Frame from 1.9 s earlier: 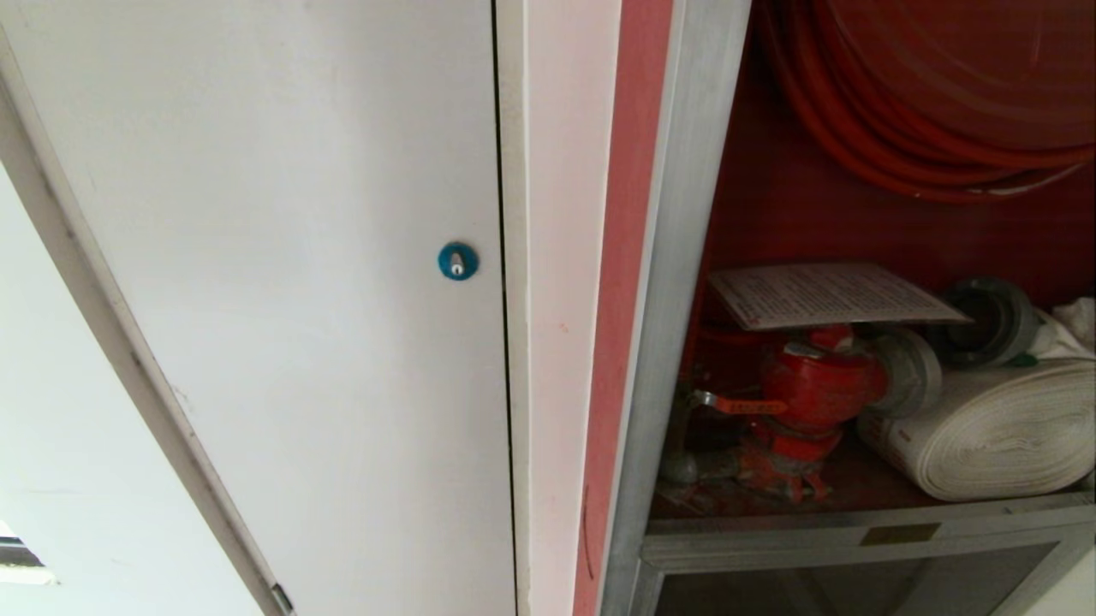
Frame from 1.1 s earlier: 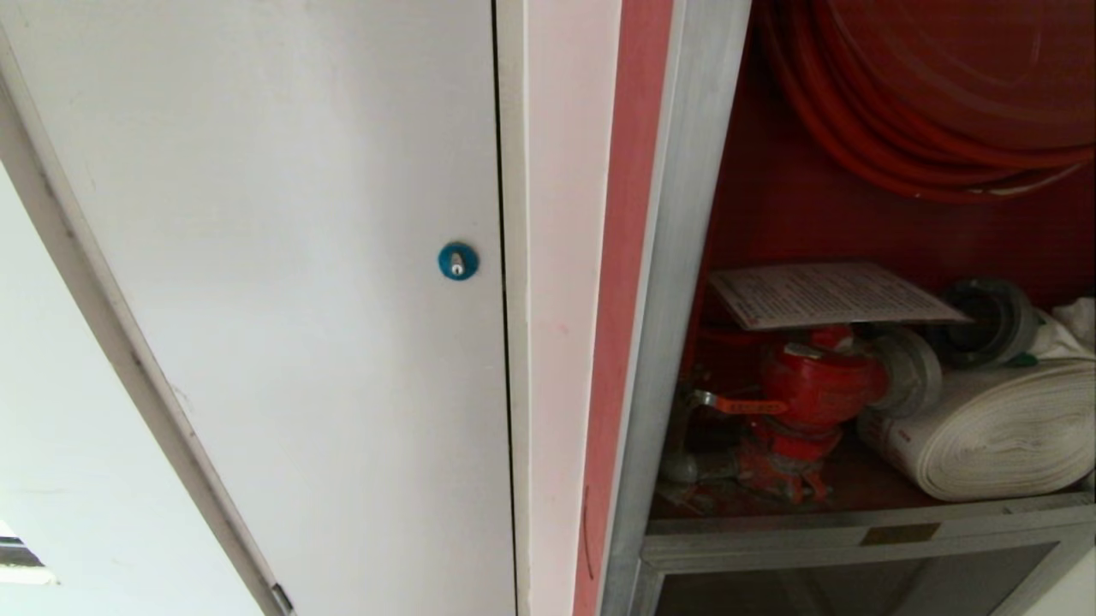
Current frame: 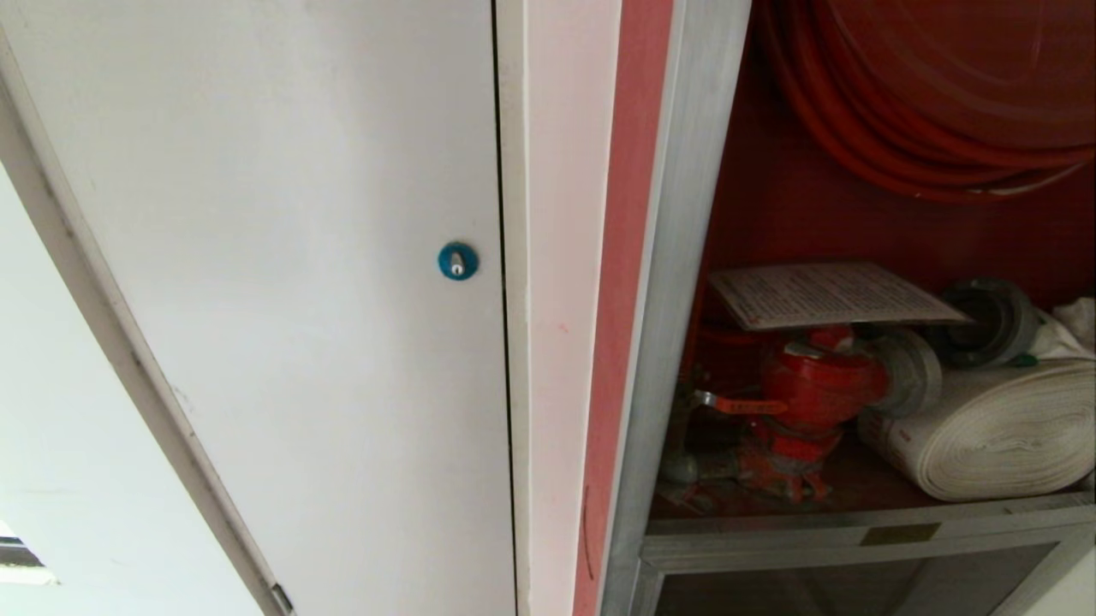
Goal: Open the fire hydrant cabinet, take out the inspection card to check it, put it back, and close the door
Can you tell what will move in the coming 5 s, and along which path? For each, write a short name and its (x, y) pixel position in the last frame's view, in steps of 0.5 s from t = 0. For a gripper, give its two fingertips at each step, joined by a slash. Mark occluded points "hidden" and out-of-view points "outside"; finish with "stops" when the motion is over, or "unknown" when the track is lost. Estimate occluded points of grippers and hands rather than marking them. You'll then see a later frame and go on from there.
black gripper with white taped tips: outside outside (868, 330)/(863, 348) (824, 310)/(815, 360) (788, 278)/(777, 365) (763, 258)/(752, 355) (763, 247)/(751, 343) (760, 245)/(748, 339) (762, 258)/(754, 325) (767, 279)/(764, 303) (796, 280)/(794, 290)

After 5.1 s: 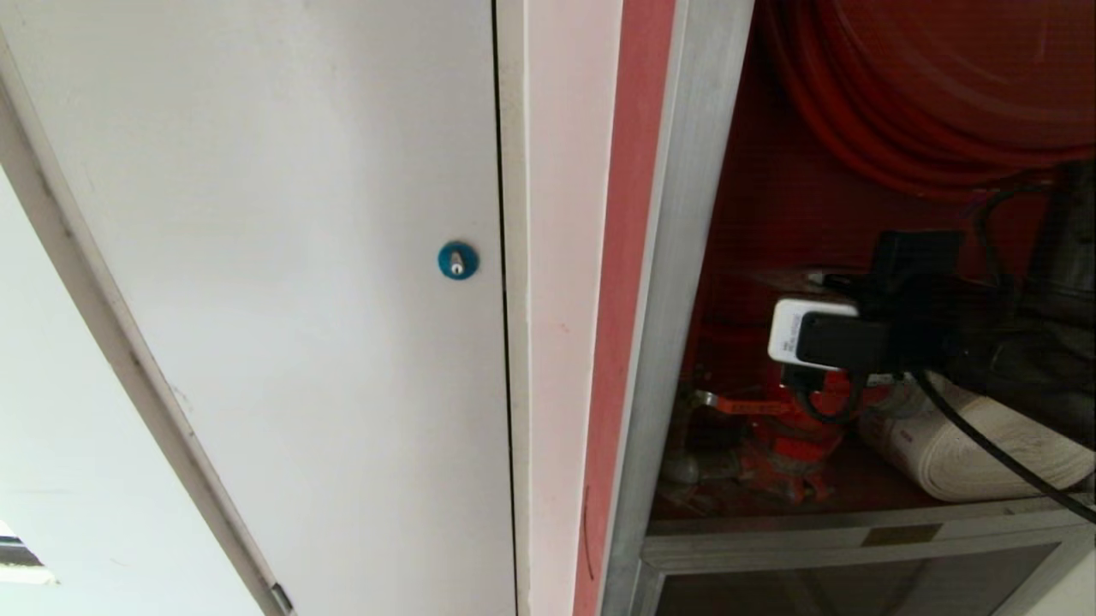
inspection card in clear plastic sleeve: (860, 289) (924, 278) (1031, 320) (1089, 414) (1094, 405) (1018, 339) (928, 345) (902, 324) (894, 310) (903, 247) (867, 234)
black gripper with white taped tips: (807, 277)/(805, 287) (919, 261)/(916, 273) outside outside outside (1063, 111)/(1069, 116) (959, 151)/(966, 156) (931, 126)/(938, 131) (927, 107)/(934, 112) (972, 32)/(979, 34) (925, 18)/(932, 21)

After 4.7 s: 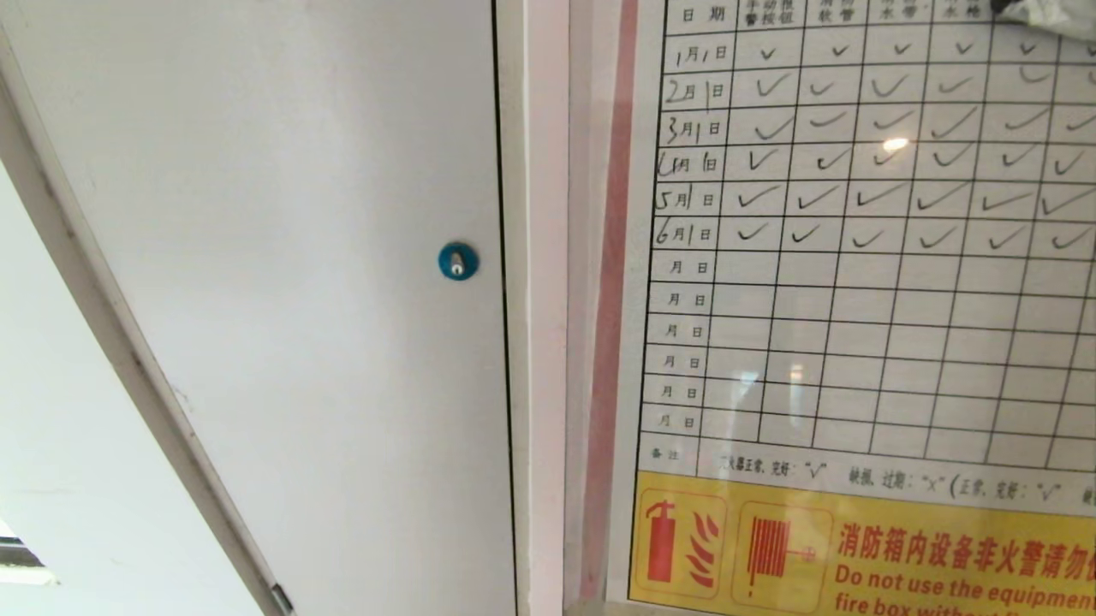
inspection card in clear plastic sleeve: (908, 219) (846, 242) (776, 272) (710, 306) (737, 307) (860, 304) (985, 293) (1053, 293) (1093, 288) (1094, 217) (1069, 193)
black gripper with white taped tips: (992, 0)/(998, 0) (892, 28)/(899, 32) (787, 68)/(794, 75) (705, 123)/(712, 128) (737, 123)/(744, 128) (895, 96)/(901, 101) outside outside outside outside outside

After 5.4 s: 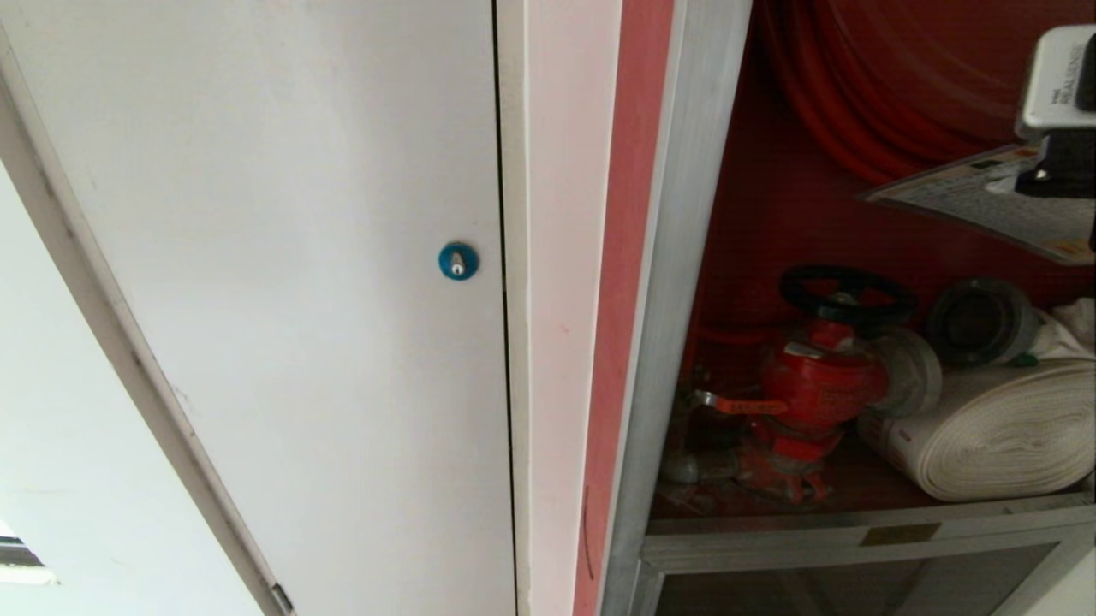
inspection card in clear plastic sleeve: (1014, 205) (948, 227) (897, 251) (856, 268) (835, 274) (829, 276) (828, 282) (827, 289) stops
black gripper with white taped tips: (986, 185)/(988, 195) (904, 210)/(903, 221) (846, 237)/(845, 248) (799, 258)/(797, 268) (776, 265)/(775, 275) (771, 262)/(768, 281) (776, 251)/(770, 300) (781, 241)/(771, 318) (806, 242)/(792, 339) (912, 277)/(890, 389) (1028, 334)/(1005, 464)

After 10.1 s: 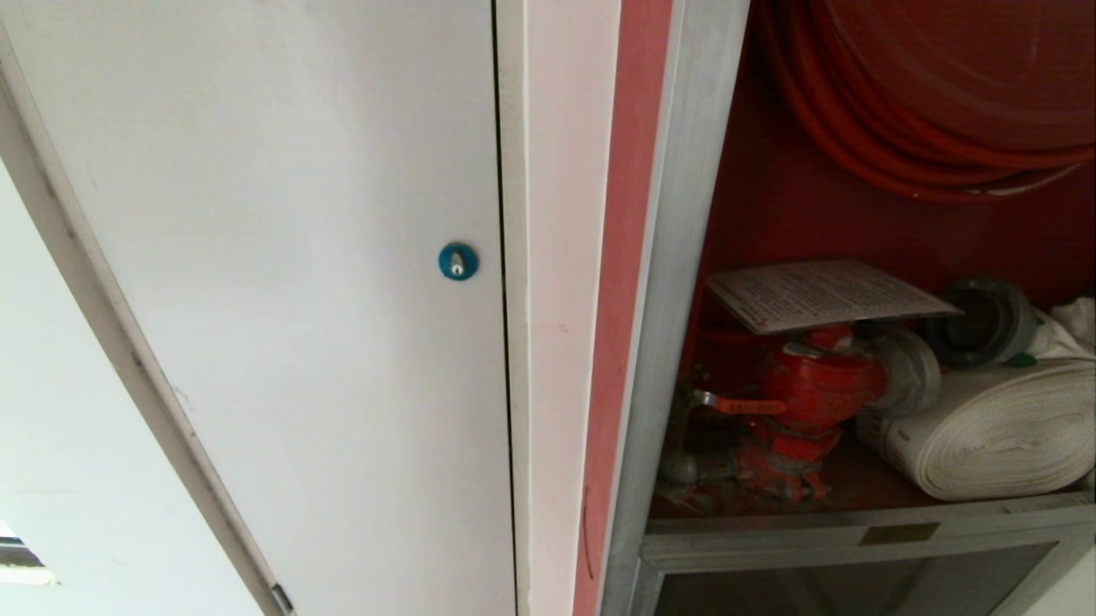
inspection card in clear plastic sleeve: (827, 293) (825, 291) (791, 270) (750, 244) (723, 225) (703, 210) (693, 201) stops

